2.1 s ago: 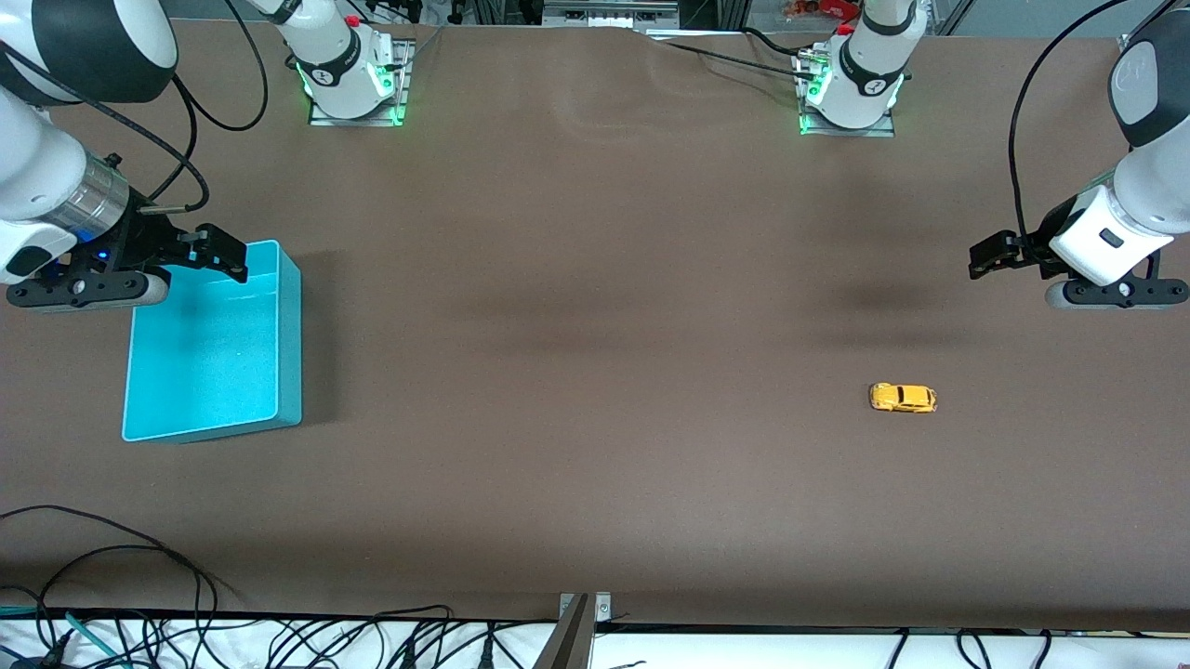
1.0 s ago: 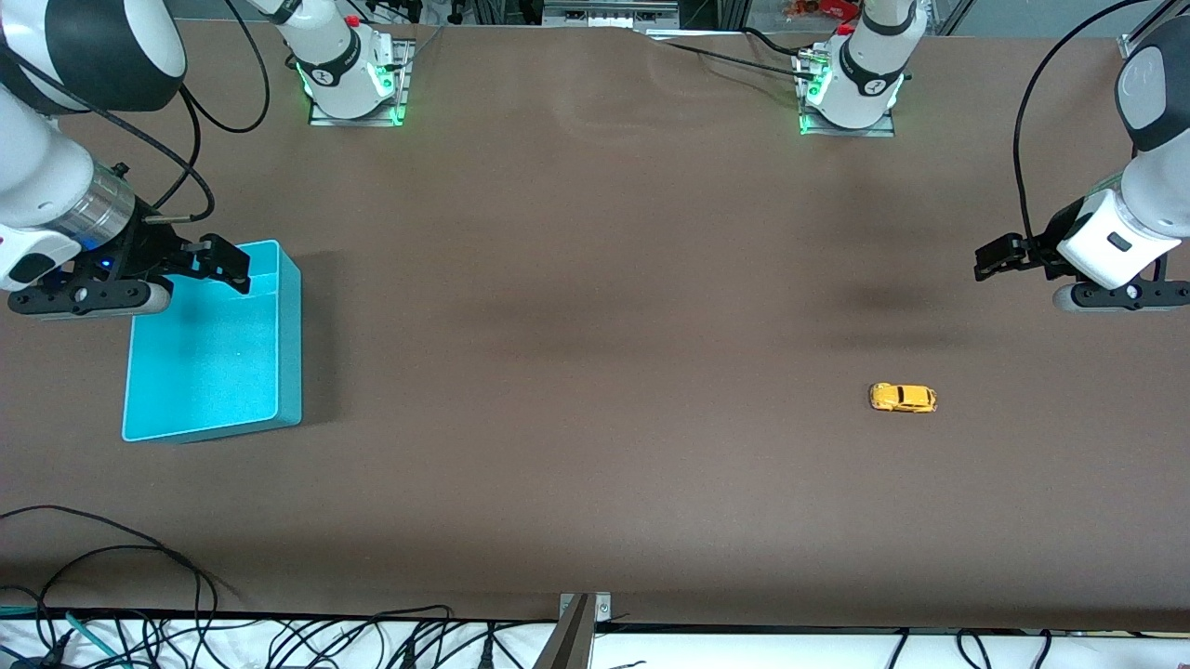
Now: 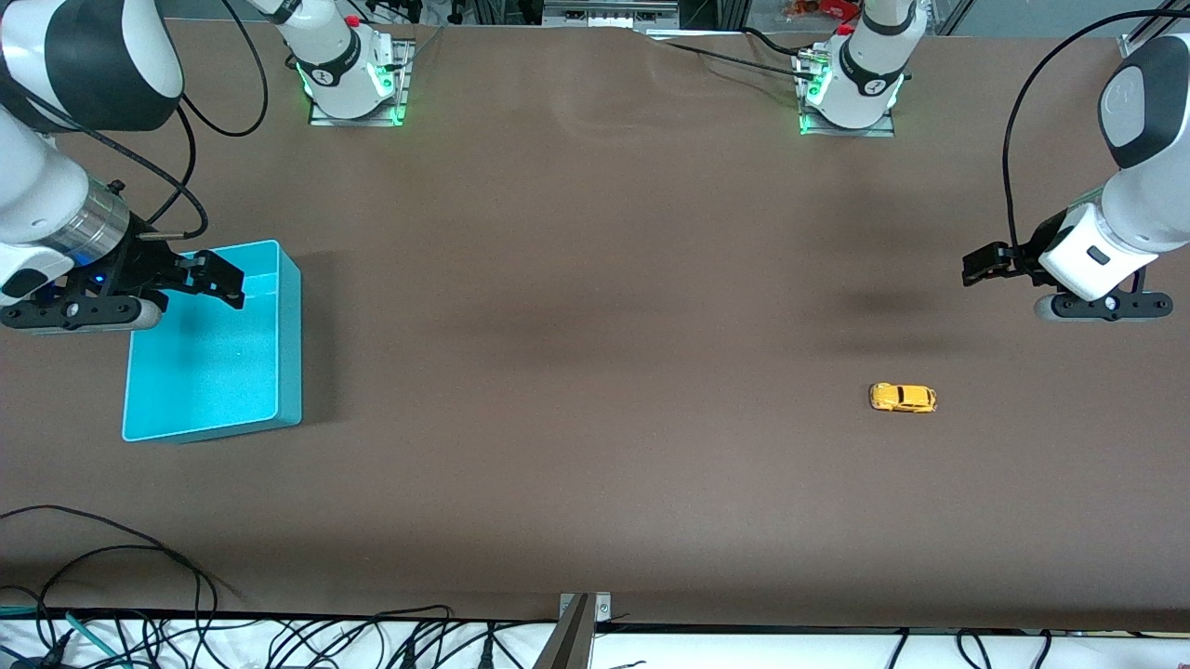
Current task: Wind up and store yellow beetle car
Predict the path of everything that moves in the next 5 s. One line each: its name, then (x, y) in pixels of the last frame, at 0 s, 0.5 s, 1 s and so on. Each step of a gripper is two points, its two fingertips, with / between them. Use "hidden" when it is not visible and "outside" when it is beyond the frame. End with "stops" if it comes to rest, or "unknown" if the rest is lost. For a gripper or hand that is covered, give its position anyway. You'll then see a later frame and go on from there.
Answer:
yellow toy beetle car: (902, 398) (902, 398) (902, 398) (902, 398) (902, 398) (902, 398) (902, 398) (902, 398) (903, 401) (904, 405) (865, 407)
robot's left gripper: (967, 279)/(1031, 279) (971, 281)/(1034, 280) (973, 284)/(1035, 281) (982, 334)/(1026, 298) (960, 402)/(965, 349) (929, 422)/(926, 372) (921, 430)/(917, 380) (914, 431)/(909, 382) (905, 425)/(903, 386) (903, 418)/(901, 394) (867, 420)/(864, 396)

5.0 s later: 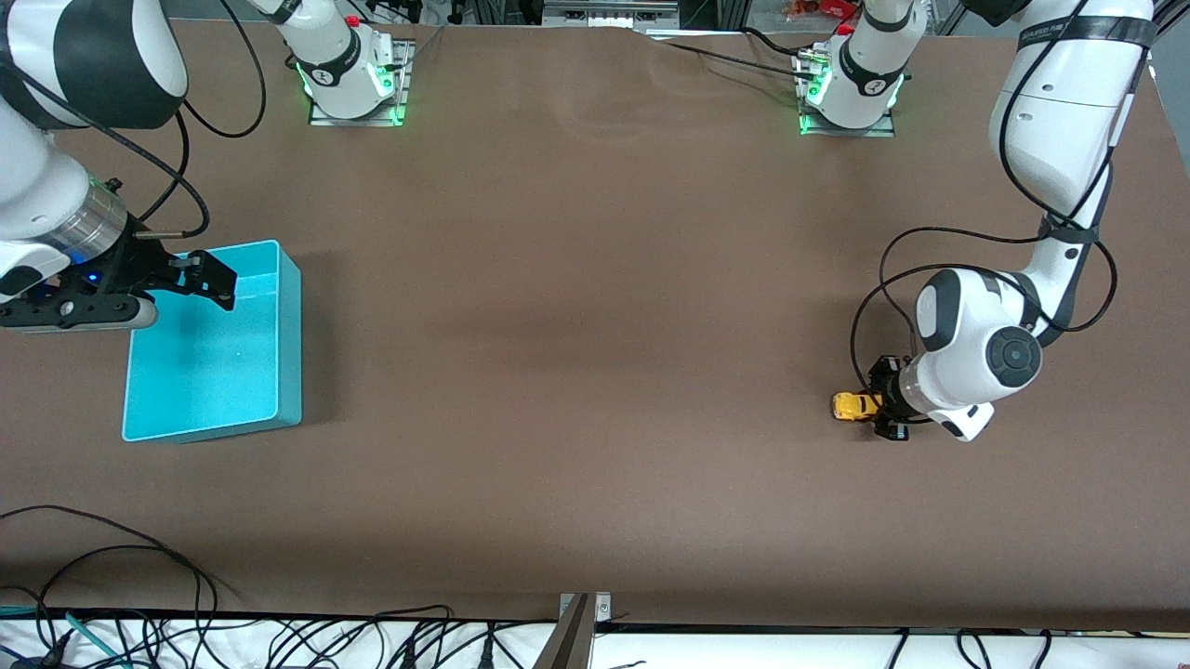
yellow toy beetle car: (865, 407) (852, 403) (866, 404) (889, 405) (909, 405) (926, 405) (932, 405) (939, 405) (893, 403) (752, 397) (517, 389)
robot's left gripper: (867, 420)/(864, 396) (850, 416)/(848, 392) (865, 417)/(862, 393) (893, 418)/(890, 394) (910, 418)/(908, 395) (930, 419)/(928, 395) (941, 419)/(939, 396) (941, 419)/(940, 396) (946, 430)/(940, 383) (955, 437)/(947, 389) (970, 436)/(961, 386)

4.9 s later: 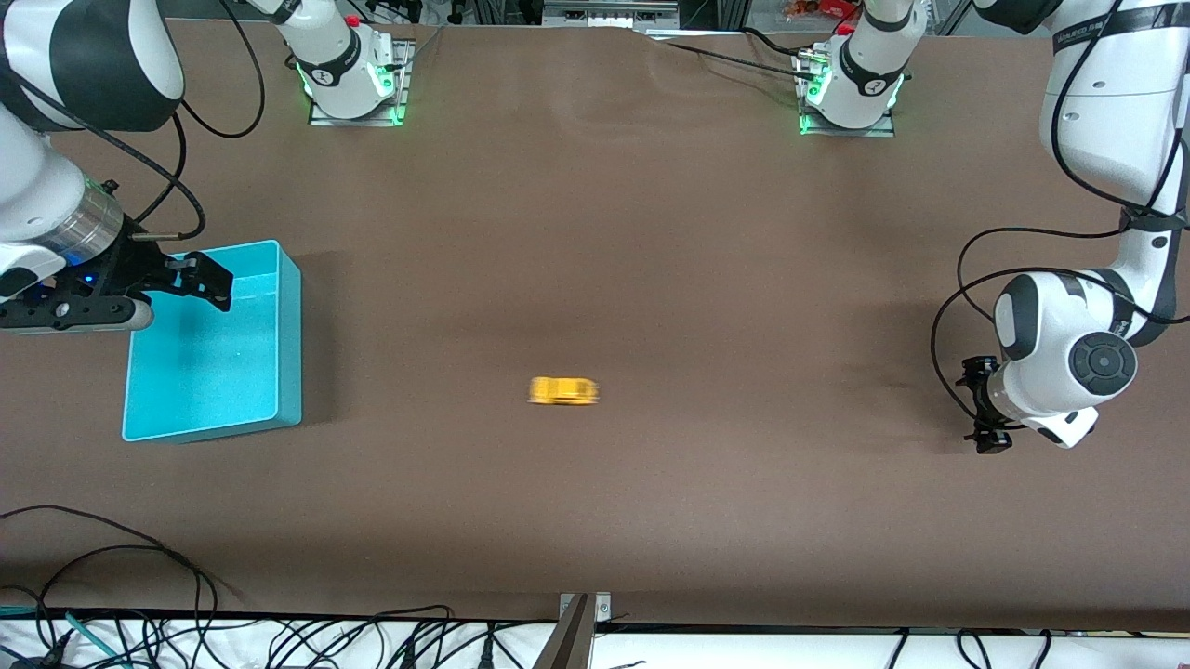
yellow toy beetle car: (563, 390) (400, 385) (344, 383) stops
robot's left gripper: (968, 436)/(960, 386) (973, 429)/(974, 376) (984, 419)/(999, 368) (990, 395)/(1026, 353) (986, 351)/(1040, 323) (974, 321)/(1037, 305) (970, 321)/(1035, 307) (963, 318)/(1030, 309) stops
robot's right gripper: (151, 307)/(224, 304) (152, 307)/(226, 303) (150, 308)/(224, 304) (150, 308)/(224, 304) (149, 308)/(223, 304) (156, 298)/(229, 294) (212, 301)/(279, 288) (253, 319)/(303, 273) (299, 365)/(322, 311) (337, 398)/(343, 345) (345, 403)/(344, 354)

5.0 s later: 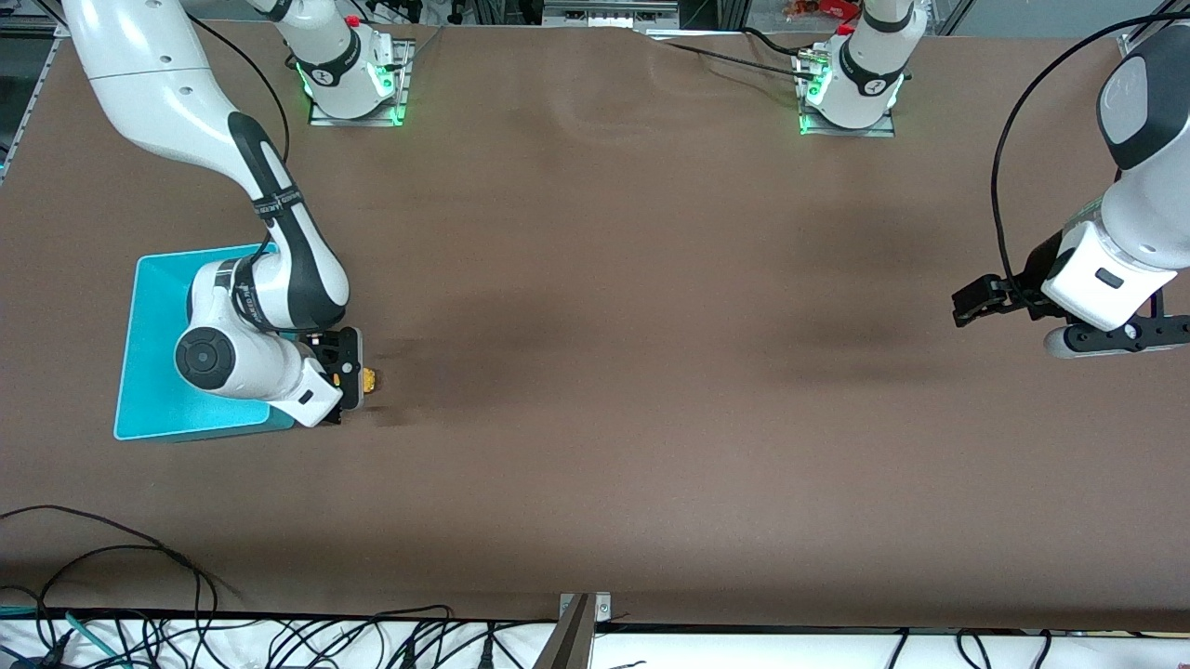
yellow toy beetle car: (344, 383) (343, 384) (340, 385) (325, 370) (286, 333) (236, 295) (217, 291) (225, 289) (234, 295) stops
robot's right gripper: (345, 403)/(344, 354) (341, 409)/(340, 364) (342, 401)/(342, 377) (324, 386)/(324, 360) (273, 354)/(274, 326) (232, 308)/(231, 281) (216, 303)/(213, 279) (229, 300)/(224, 276) (221, 315)/(214, 268) (192, 317)/(199, 266) (214, 308)/(254, 263)

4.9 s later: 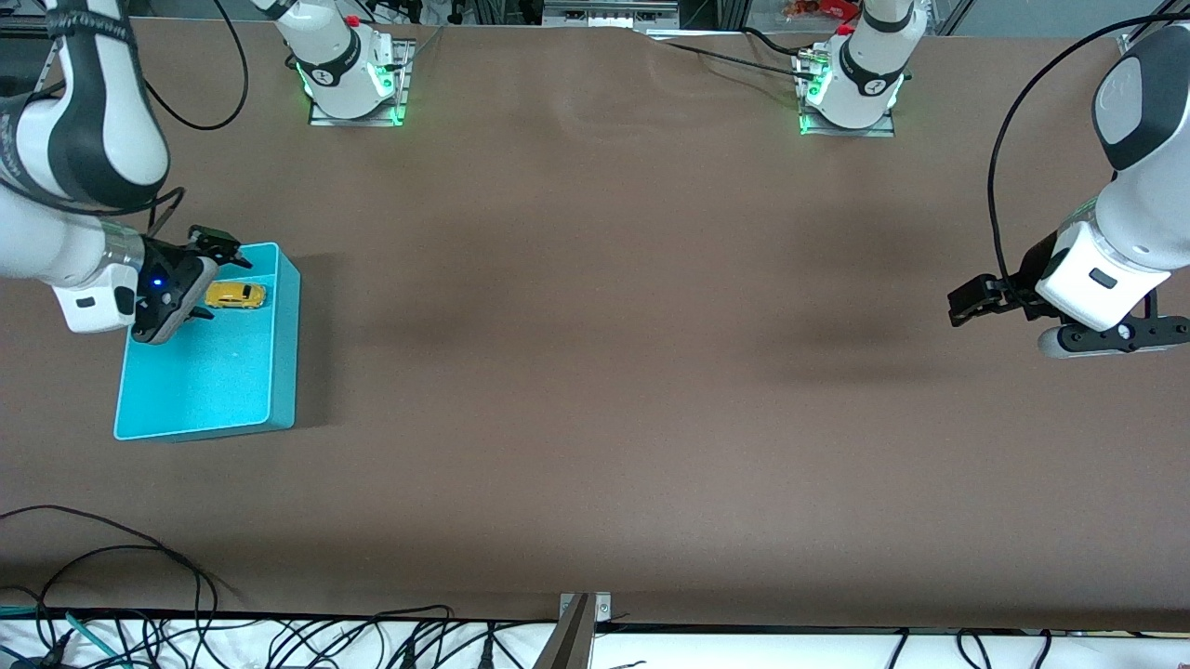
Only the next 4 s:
robot's right gripper: (211, 311)/(245, 265) (197, 290)/(246, 249) (187, 277)/(248, 257) (192, 249)/(262, 241) (151, 255)/(223, 249) (122, 258)/(195, 253) (92, 251)/(168, 248) (56, 243)/(135, 243) (63, 242)/(141, 241)

